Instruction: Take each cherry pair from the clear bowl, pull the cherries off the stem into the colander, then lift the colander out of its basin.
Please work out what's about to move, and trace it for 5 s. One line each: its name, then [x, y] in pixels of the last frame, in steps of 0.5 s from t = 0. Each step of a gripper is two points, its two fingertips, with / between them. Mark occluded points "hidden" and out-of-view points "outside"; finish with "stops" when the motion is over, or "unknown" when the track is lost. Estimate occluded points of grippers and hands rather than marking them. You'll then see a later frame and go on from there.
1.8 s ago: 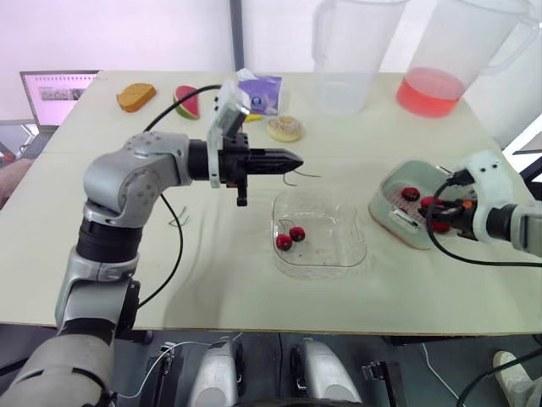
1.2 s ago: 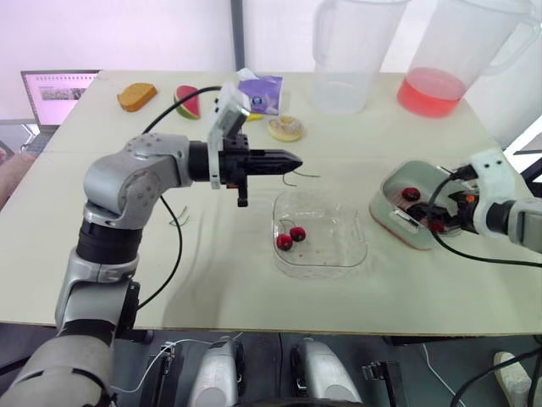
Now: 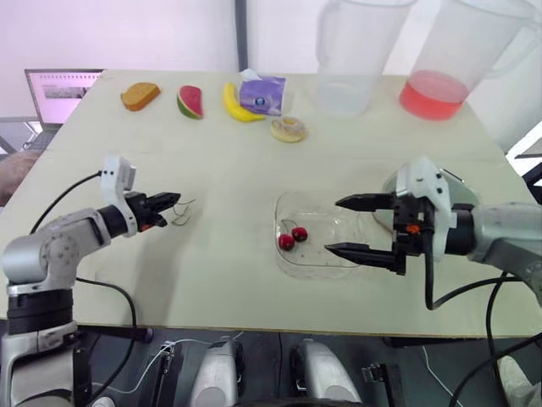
green cherry stem: [286, 224] [286, 224] [286, 224] [286, 224] [286, 224] [286, 224] [286, 224] [294, 216] [309, 166] [306, 156] [305, 157]
red cherry: [297, 234] [297, 234] [297, 234] [297, 234] [297, 234] [297, 234] [297, 234] [307, 226] [321, 184] [317, 177] [315, 178]
red cherry: [284, 242] [284, 242] [284, 242] [284, 242] [284, 242] [284, 242] [284, 242] [290, 239] [302, 192] [296, 184] [294, 184]
left gripper: [180, 194]/[180, 197] [182, 205]/[184, 208] [167, 176]/[189, 185] [193, 179]/[210, 205] [232, 194]/[235, 238] [241, 195]/[242, 243] [242, 192]/[245, 240] [246, 192]/[249, 238] [269, 149]/[282, 182] [301, 136]/[306, 137] [304, 139]/[307, 141]
right gripper: [335, 203]/[324, 247] [336, 201]/[324, 243] [339, 202]/[326, 242] [327, 206]/[316, 245] [311, 212]/[303, 248] [303, 217]/[298, 245] [297, 222]/[296, 241] [306, 219]/[303, 231] [321, 176]/[315, 192] [319, 170]/[310, 186] [317, 171]/[308, 186]

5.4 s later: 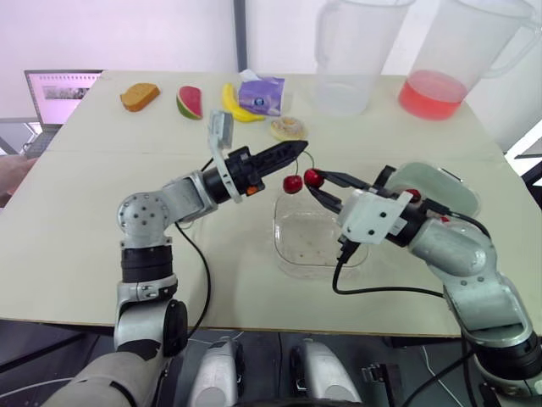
green cherry stem: [304, 158] [303, 159] [299, 165] [293, 173] [287, 182] [286, 184] [287, 181] stops
red cherry: [313, 178] [312, 180] [307, 185] [298, 193] [290, 200] [290, 205] [311, 212] [427, 192] hidden hidden hidden
red cherry: [292, 184] [291, 189] [285, 193] [276, 196] [267, 199] [266, 199] [266, 194] stops
left gripper: [307, 142]/[308, 144] [304, 144]/[305, 145] [302, 151]/[302, 153] [299, 162]/[300, 164] [297, 173]/[297, 175] [297, 174]/[297, 177] [296, 168]/[296, 170] stops
right gripper: [316, 171]/[307, 186] [318, 164]/[304, 193] [311, 166]/[296, 200] [299, 174]/[284, 207] [286, 182]/[273, 215] [286, 195]/[278, 213] [307, 206]/[300, 217] [423, 187]/[417, 194] [408, 185]/[398, 199] [354, 189]/[341, 212] [304, 189]/[287, 220]

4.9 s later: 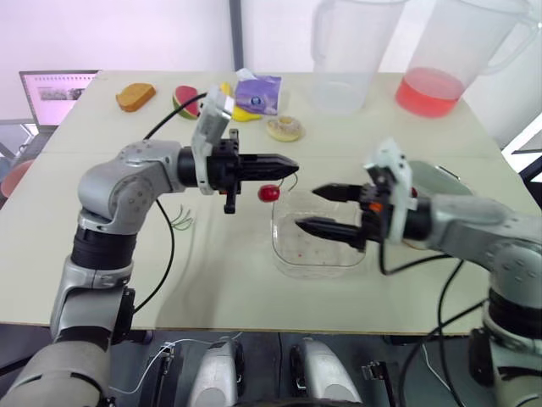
green cherry stem: [290, 180] [291, 180] [292, 180] [292, 183] [290, 180] [290, 180] [290, 181] [289, 181] [287, 180] [269, 178] [206, 199]
red cherry: [269, 193] [270, 193] [270, 192] [279, 199] [293, 221] [363, 219] [433, 217] [429, 219] [427, 220] hidden hidden
left gripper: [299, 166]/[299, 169] [301, 165]/[301, 168] [302, 166]/[302, 169] [299, 171]/[299, 174] [300, 165]/[300, 167] [300, 165]/[300, 168] [301, 166]/[301, 169] [300, 166]/[300, 168] [298, 164]/[298, 167] [278, 164]/[278, 166] [209, 185]/[211, 188]
right gripper: [312, 192]/[295, 222] [274, 179]/[255, 210] [268, 186]/[257, 197] [276, 193]/[267, 204] [289, 215]/[282, 225] [359, 213]/[353, 221] [430, 211]/[423, 218] [438, 186]/[414, 195] [423, 166]/[392, 183] [346, 201]/[332, 242] [342, 204]/[328, 244]

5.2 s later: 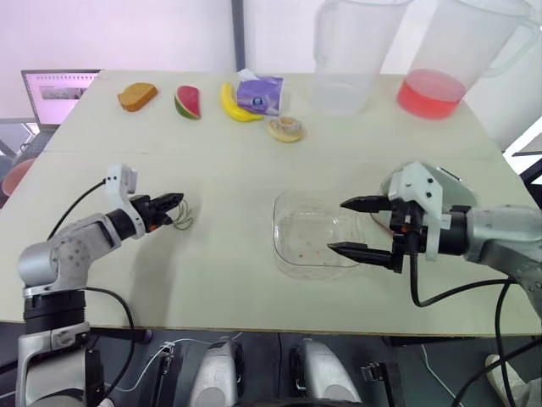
green colander: [424, 204] [424, 204] [424, 204] [424, 204] [424, 204] [424, 204] [427, 201] [433, 192] [439, 182] [443, 178] [444, 181]
red cherry: hidden hidden hidden [426, 209] [426, 209] hidden hidden hidden hidden [452, 182] [452, 186]
red cherry: hidden hidden hidden [393, 201] [395, 202] [396, 202] [399, 199] [405, 190] [412, 180] [416, 176] [417, 179]
left gripper: [182, 194]/[184, 197] [163, 198]/[187, 198] [180, 148]/[207, 164] [221, 187]/[232, 225] [246, 203]/[249, 250] [252, 205]/[256, 252] [255, 208]/[258, 255] stops
right gripper: [340, 205]/[327, 245] [340, 204]/[327, 243] [356, 198]/[338, 234] [404, 202]/[377, 230] [418, 206]/[390, 231] [407, 215]/[396, 225] [408, 215]/[402, 221] [414, 207]/[408, 213] [419, 198]/[413, 204] [423, 194]/[417, 200] [424, 197]/[418, 203]

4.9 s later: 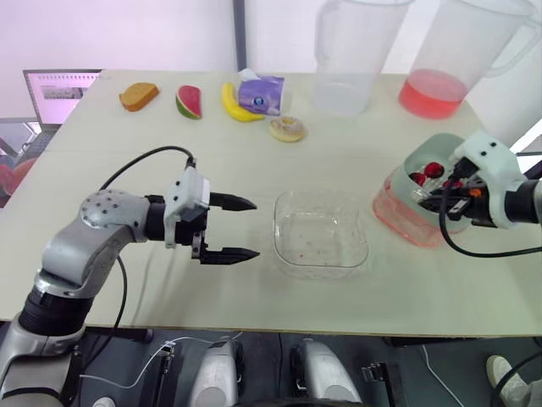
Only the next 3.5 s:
green colander: [444, 181] [442, 177] [411, 127] [354, 152] [342, 160] stops
red cherry: [452, 186] [451, 181] [433, 131] hidden hidden [346, 166] stops
red cherry: [417, 179] [415, 175] [384, 131] [332, 158] [321, 167] stops
left gripper: [257, 208]/[261, 254] [257, 206]/[261, 251] [243, 189]/[261, 224] [233, 188]/[257, 219] [231, 189]/[256, 220] [236, 187]/[260, 219] [200, 196]/[220, 229] [163, 205]/[179, 240]
right gripper: [424, 197]/[418, 203] [423, 193]/[416, 199] [394, 150]/[388, 157] [342, 168]/[337, 175] [331, 173]/[325, 181] [351, 130]/[335, 158] [406, 167]/[383, 198] [457, 215]/[429, 243]

